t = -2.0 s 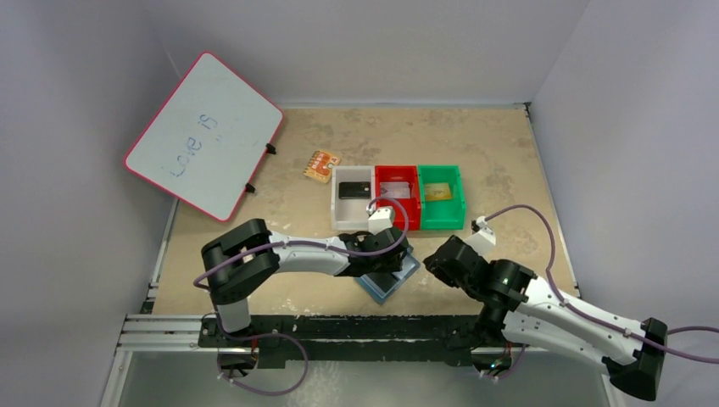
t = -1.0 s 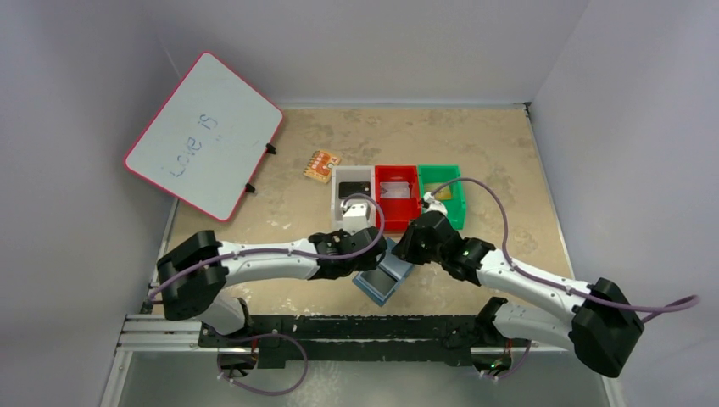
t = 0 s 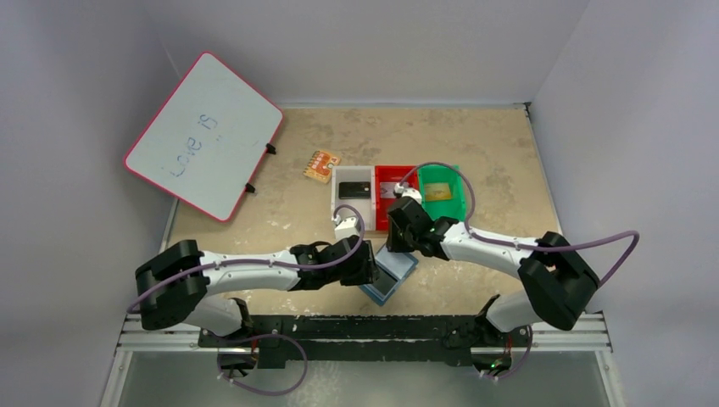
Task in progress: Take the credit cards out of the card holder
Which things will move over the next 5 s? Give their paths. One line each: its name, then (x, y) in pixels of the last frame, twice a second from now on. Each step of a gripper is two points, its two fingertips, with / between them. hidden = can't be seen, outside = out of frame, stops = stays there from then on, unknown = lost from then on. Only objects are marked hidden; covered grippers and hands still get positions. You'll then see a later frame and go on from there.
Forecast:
robot's left gripper: (366, 276)/(380, 275) (365, 278)/(382, 275) (358, 276)/(376, 272) (356, 285)/(373, 278) (363, 278)/(380, 271) (362, 260)/(380, 254) (352, 253)/(370, 248) (343, 250)/(361, 245) stops
robot's right gripper: (388, 244)/(393, 243) (396, 255)/(401, 255) (398, 259)/(403, 260) (398, 260)/(403, 261) (400, 264)/(405, 265) (398, 272)/(402, 273) (392, 273)/(399, 275) (384, 271)/(390, 273) (388, 259)/(398, 262) (380, 266)/(391, 268) (374, 269)/(384, 272)

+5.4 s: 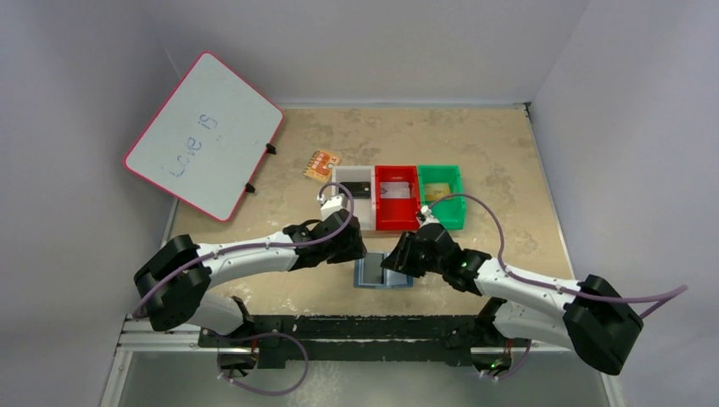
black credit card: (374, 269) (374, 269) (374, 269) (375, 269) (377, 268) (378, 268) (382, 268) (384, 268) (386, 268) (391, 257) (395, 241)
robot's left gripper: (348, 253)/(365, 251) (358, 260)/(372, 259) (364, 265)/(371, 265) (368, 266)/(372, 266) (367, 265)/(369, 265) (367, 265)/(369, 265) (367, 265)/(370, 265) (368, 265)/(370, 265) (368, 265)/(370, 265) (361, 262)/(369, 262) (342, 250)/(364, 250)
robot's right gripper: (382, 264)/(390, 267) (378, 266)/(386, 268) (377, 267)/(383, 269) (380, 268)/(383, 270) (382, 269)/(383, 269) (384, 270)/(385, 270) (390, 269)/(390, 269) (391, 268)/(392, 269) (393, 266)/(393, 266) (400, 256)/(400, 256) (402, 242)/(402, 242)

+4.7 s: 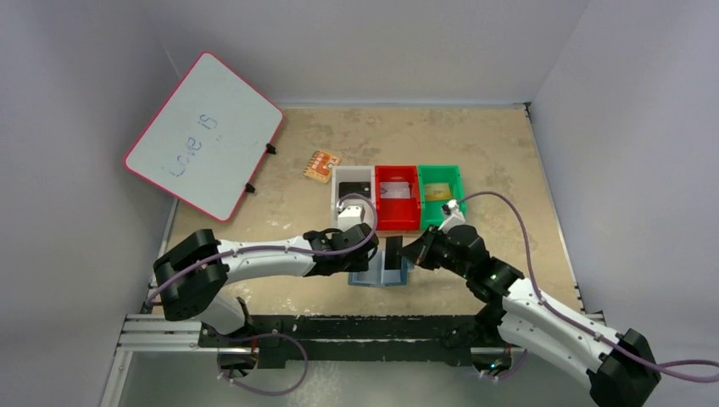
black credit card: (393, 253) (395, 235) (389, 213) (380, 197) hidden hidden hidden hidden hidden hidden hidden
robot's left gripper: (356, 261)/(366, 261) (325, 239)/(352, 237) (253, 211)/(285, 201) (231, 211)/(265, 199) (220, 211)/(250, 196) (222, 208)/(253, 194) (221, 208)/(252, 193) (221, 208)/(252, 194) (226, 211)/(257, 199) stops
robot's right gripper: (400, 250)/(400, 250) (402, 234)/(402, 234) (395, 211)/(395, 211) (373, 191)/(373, 191) (357, 186)/(357, 186) (355, 186)/(355, 186) (354, 189)/(354, 189) (352, 188)/(353, 185) (355, 191)/(356, 185) (356, 191)/(357, 184) (353, 167)/(369, 147)

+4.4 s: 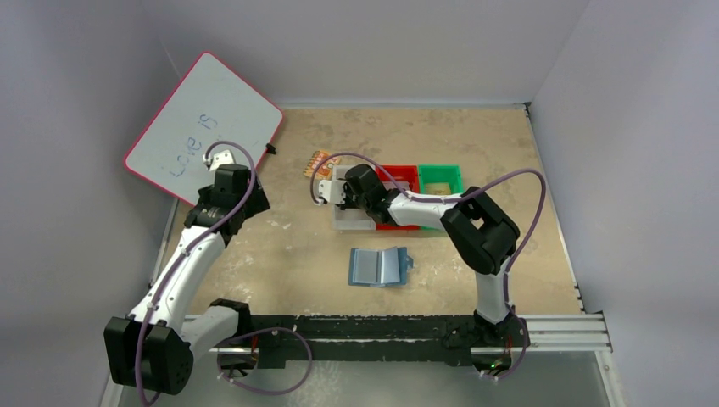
robot's right gripper: (356, 191)/(357, 184) (353, 177)/(357, 166) (367, 182)/(389, 175) (351, 278)/(373, 277) (353, 269)/(374, 270) (354, 271)/(375, 272) (358, 271)/(371, 271) (365, 270)/(368, 270) (374, 269)/(379, 270) (388, 270)/(396, 273) (400, 272)/(413, 279)

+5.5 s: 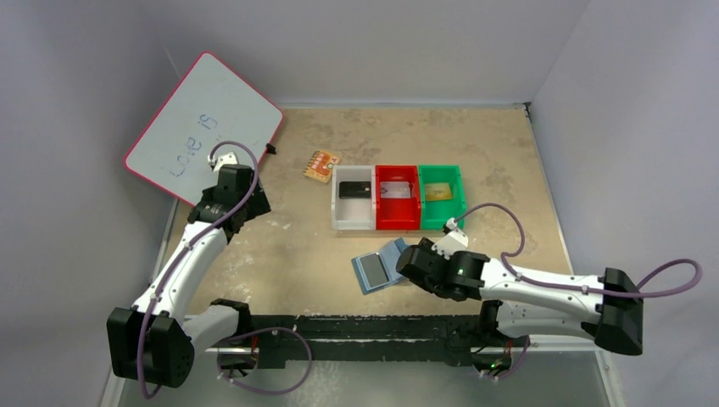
robot's left gripper: (232, 215)/(260, 205) (232, 215)/(260, 205) (232, 215)/(261, 205) (233, 215)/(261, 205) (235, 216)/(263, 206) (299, 232)/(322, 226) (334, 250)/(352, 247) (348, 259)/(363, 258) (344, 249)/(363, 244) (337, 250)/(362, 239) (355, 262)/(367, 258)
robot's right gripper: (404, 266)/(416, 273) (379, 254)/(384, 255) (384, 249)/(390, 250) (391, 257)/(397, 259) (382, 254)/(388, 255) (382, 264)/(390, 265) (380, 269)/(385, 270) (384, 271)/(389, 274) (375, 259)/(392, 267) (375, 261)/(392, 270) (379, 268)/(387, 272)

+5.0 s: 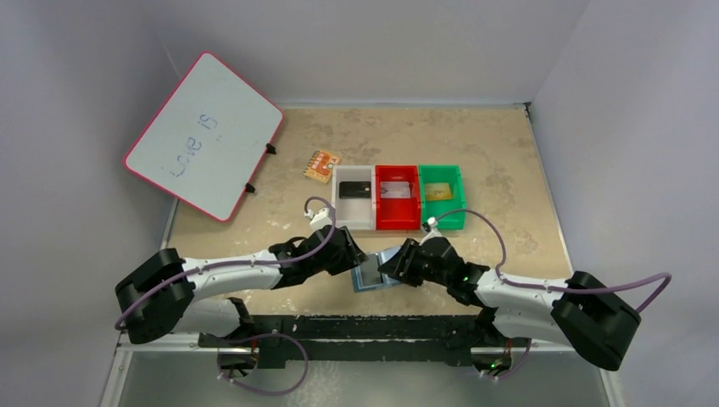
robot's left gripper: (355, 262)/(367, 257) (360, 266)/(367, 264) (358, 268)/(363, 267) (358, 268)/(360, 267) (361, 265)/(362, 265) (359, 265)/(362, 265) (371, 261)/(375, 260) stops

